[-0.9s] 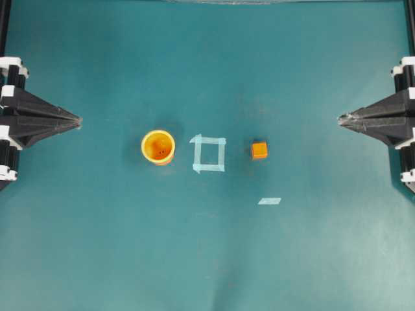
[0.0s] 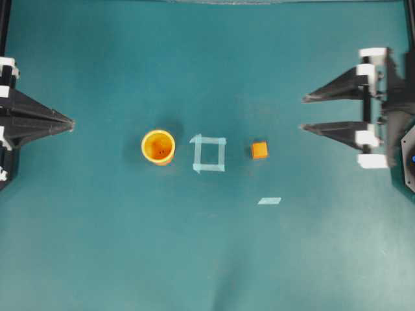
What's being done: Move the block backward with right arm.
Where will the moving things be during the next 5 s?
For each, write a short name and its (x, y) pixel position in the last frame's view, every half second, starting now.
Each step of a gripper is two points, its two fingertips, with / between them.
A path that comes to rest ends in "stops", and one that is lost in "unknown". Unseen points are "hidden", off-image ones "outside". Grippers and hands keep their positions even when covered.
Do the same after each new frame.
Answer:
orange block: (259, 150) (259, 150) hidden hidden hidden (261, 133) (260, 95) hidden hidden hidden hidden
robot's right gripper: (304, 138)/(305, 90) (266, 154)/(264, 113) (257, 167)/(253, 128) (257, 166)/(253, 134) (256, 148)/(255, 116) (253, 146)/(257, 114) (247, 81)/(259, 54) (243, 24)/(260, 0) (250, 1)/outside stops

